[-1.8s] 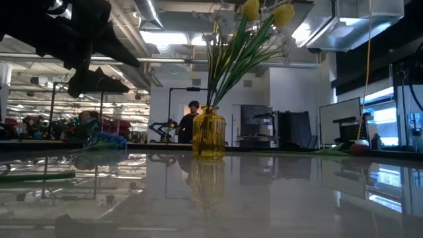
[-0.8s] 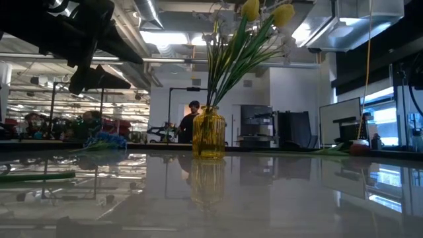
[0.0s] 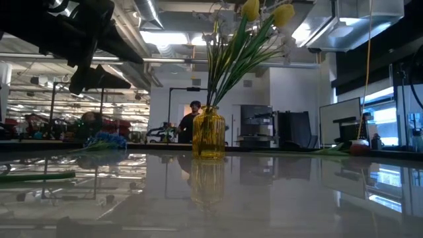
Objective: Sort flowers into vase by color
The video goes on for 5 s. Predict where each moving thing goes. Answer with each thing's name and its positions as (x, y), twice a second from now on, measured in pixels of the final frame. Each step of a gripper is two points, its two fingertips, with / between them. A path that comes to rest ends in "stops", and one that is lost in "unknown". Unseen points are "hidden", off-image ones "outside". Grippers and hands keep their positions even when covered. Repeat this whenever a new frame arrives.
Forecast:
robot's left gripper: (132, 85)/(143, 62) (137, 75)/(146, 50) (139, 73)/(148, 49) (140, 68)/(147, 44) (137, 65)/(144, 39) (138, 58)/(144, 39) (138, 59)/(142, 39) (139, 60)/(137, 42) (136, 65)/(129, 46) (128, 63)/(117, 39) (128, 61)/(115, 40)
robot's right gripper: outside outside outside outside outside outside (315, 12)/(323, 28) (285, 63)/(300, 71) (325, 116)/(343, 121) (331, 139)/(348, 143) (332, 151)/(344, 154)

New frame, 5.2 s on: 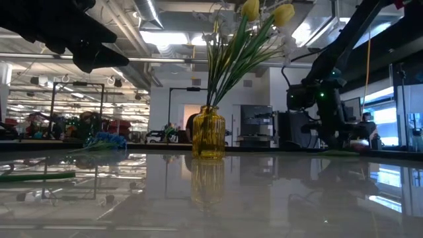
red tulip with green stem: (334, 150) (323, 152) (314, 153) (305, 143) (272, 103) hidden hidden hidden hidden hidden hidden
robot's left gripper: (128, 61)/(115, 40) (129, 60)/(116, 39) (131, 51)/(120, 19) (132, 46)/(122, 12) (120, 54)/(105, 14) (121, 52)/(107, 11) outside outside outside outside (137, 40)/(139, 14)
robot's right gripper: (336, 152)/(342, 153) (320, 150)/(322, 149) (303, 153)/(314, 153) (310, 153)/(313, 153) (267, 84)/(267, 85) outside outside outside outside outside outside

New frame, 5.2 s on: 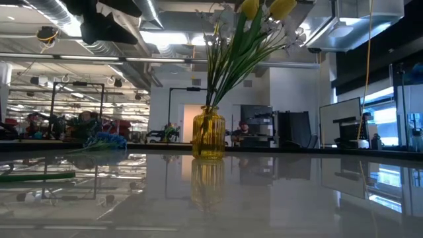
blue flower bunch: (104, 142) (104, 142) (104, 142) (104, 142) (118, 120) hidden hidden (189, 17) (198, 21) (197, 13) hidden
robot's left gripper: (138, 41)/(140, 16) (103, 95)/(122, 91) (86, 131)/(107, 135) (90, 147)/(109, 149) (91, 148)/(93, 148) (153, 32)/(153, 31) outside outside outside outside outside

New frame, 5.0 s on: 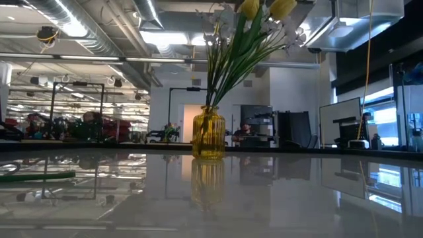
blue flower bunch: hidden hidden hidden hidden (402, 15) (399, 18) (396, 22) (394, 26) stops
robot's left gripper: outside outside outside outside outside (88, 79)/(94, 54) (101, 75)/(107, 58) outside outside outside outside

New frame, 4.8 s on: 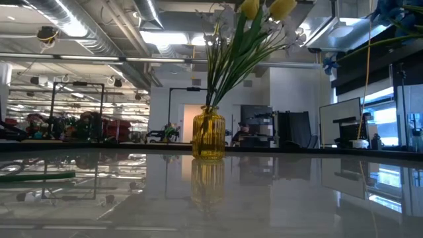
dark red flower with thick green stem: (36, 177) (44, 176) (44, 176) (33, 69) (126, 32) hidden hidden hidden hidden hidden hidden

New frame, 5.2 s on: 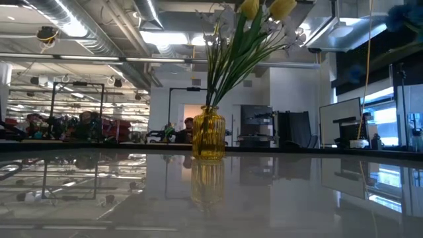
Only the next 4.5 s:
blue flower bunch: (401, 33) (402, 40) (402, 40) (402, 40) (402, 40) (402, 40) (403, 41) (405, 43) (408, 46) (411, 49)

